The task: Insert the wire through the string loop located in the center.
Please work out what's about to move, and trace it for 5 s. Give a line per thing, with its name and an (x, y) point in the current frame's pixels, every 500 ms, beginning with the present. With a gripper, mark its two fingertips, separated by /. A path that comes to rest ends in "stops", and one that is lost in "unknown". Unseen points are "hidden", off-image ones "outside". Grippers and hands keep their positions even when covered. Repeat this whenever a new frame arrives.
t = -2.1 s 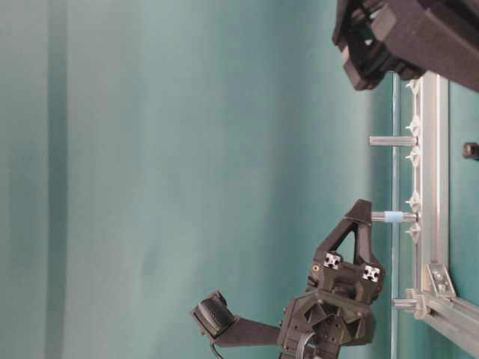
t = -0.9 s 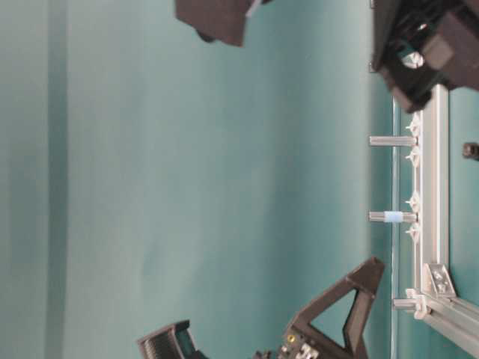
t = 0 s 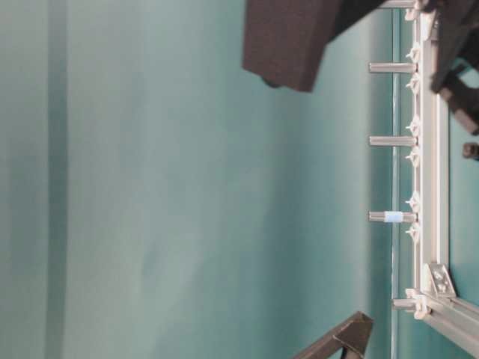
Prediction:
left gripper: (361, 313)/(370, 319) (375, 323)/(385, 331) (380, 328)/(391, 336) stops

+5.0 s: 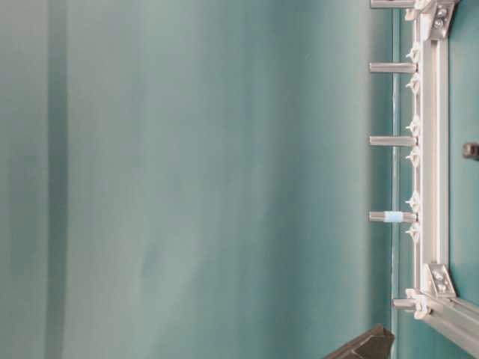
left gripper: (379, 325)/(392, 335) (379, 325)/(392, 335) (382, 326)/(395, 337) (382, 326)/(395, 337) (382, 328)/(395, 337) (384, 328)/(397, 338) (384, 327)/(397, 338) (384, 328)/(398, 339) (390, 324)/(411, 346) (413, 327)/(440, 351) (434, 269)/(472, 293)

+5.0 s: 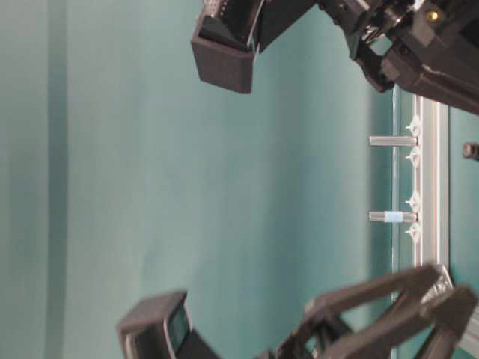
left gripper: (434, 269)/(472, 293) (466, 187)/(478, 208) outside outside outside outside outside outside outside outside outside

